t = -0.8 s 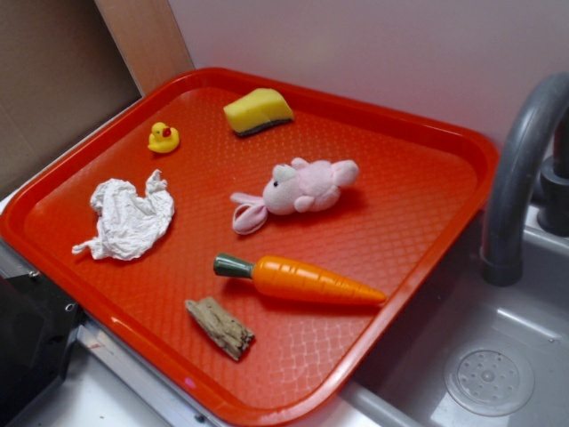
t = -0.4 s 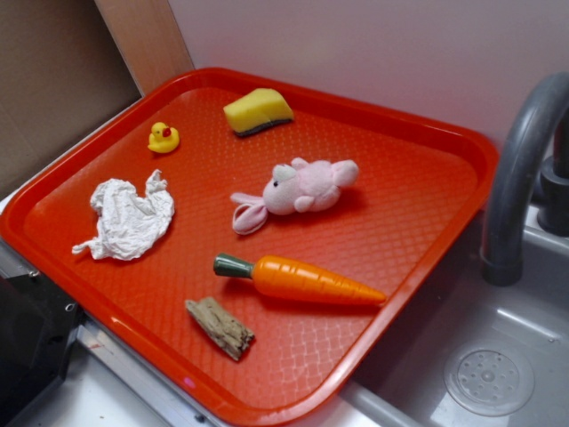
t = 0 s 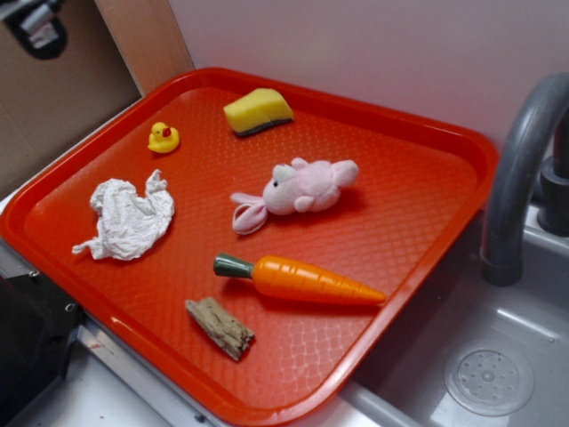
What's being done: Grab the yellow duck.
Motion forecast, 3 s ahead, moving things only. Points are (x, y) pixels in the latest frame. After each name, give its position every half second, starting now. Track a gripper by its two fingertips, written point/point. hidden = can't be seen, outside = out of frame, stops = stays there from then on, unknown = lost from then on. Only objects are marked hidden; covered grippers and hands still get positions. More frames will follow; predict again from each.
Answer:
yellow rubber duck: (164, 139) (164, 139) (164, 139) (164, 139) (164, 139) (155, 140) (147, 93)
robot's right gripper: (21, 4)/(54, 34) outside/(98, 41) (129, 43)/(116, 83) (174, 109)/(149, 140) (173, 130)/(156, 158) (162, 136)/(153, 160) (153, 79)/(174, 105)

